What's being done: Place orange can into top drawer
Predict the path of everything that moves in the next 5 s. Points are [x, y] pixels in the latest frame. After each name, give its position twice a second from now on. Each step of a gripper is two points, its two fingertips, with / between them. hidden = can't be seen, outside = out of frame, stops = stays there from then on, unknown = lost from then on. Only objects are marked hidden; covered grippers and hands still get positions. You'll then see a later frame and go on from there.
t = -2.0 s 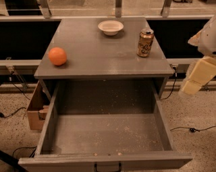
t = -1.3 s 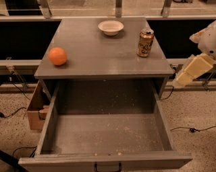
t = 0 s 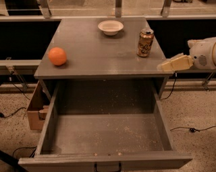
orange soda can: [145, 43] [145, 43] [145, 43] [145, 43] [145, 43] [146, 42] [145, 40] [144, 39] [144, 31] [148, 20] [159, 18]
white robot gripper with yellow fingers: [159, 68]/[188, 42] [154, 63]/[184, 40] [150, 58]/[180, 38] [145, 53]/[173, 37] [141, 48]/[165, 36] [139, 43]/[154, 36] [139, 41]/[146, 35] [138, 39]/[143, 35] [138, 32]/[143, 27] [141, 21]/[147, 15] [151, 18]/[156, 12]

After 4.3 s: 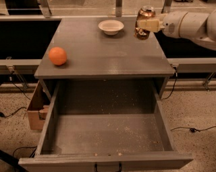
orange soda can: [144, 23] [155, 18] [163, 27] [167, 38] [166, 43] [157, 56] [147, 69] [135, 89] [125, 104] [115, 116] [104, 129]
white robot gripper with yellow fingers: [138, 24]/[144, 19] [147, 18]/[153, 12] [155, 28]/[160, 21] [159, 39]/[164, 32] [159, 45]/[164, 38] [150, 59]/[155, 50] [141, 73]/[146, 63] [130, 94]/[135, 81] [120, 110]/[124, 96] [110, 122]/[114, 108] [100, 134]/[104, 120]

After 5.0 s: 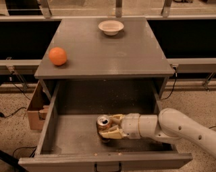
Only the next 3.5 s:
white robot gripper with yellow fingers: [100, 134]/[104, 120] [100, 134]/[104, 119] [99, 133]/[103, 119] [100, 140]/[107, 113] [100, 147]/[112, 107] [99, 139]/[108, 100] [99, 119]/[103, 80] [110, 104]/[108, 59]

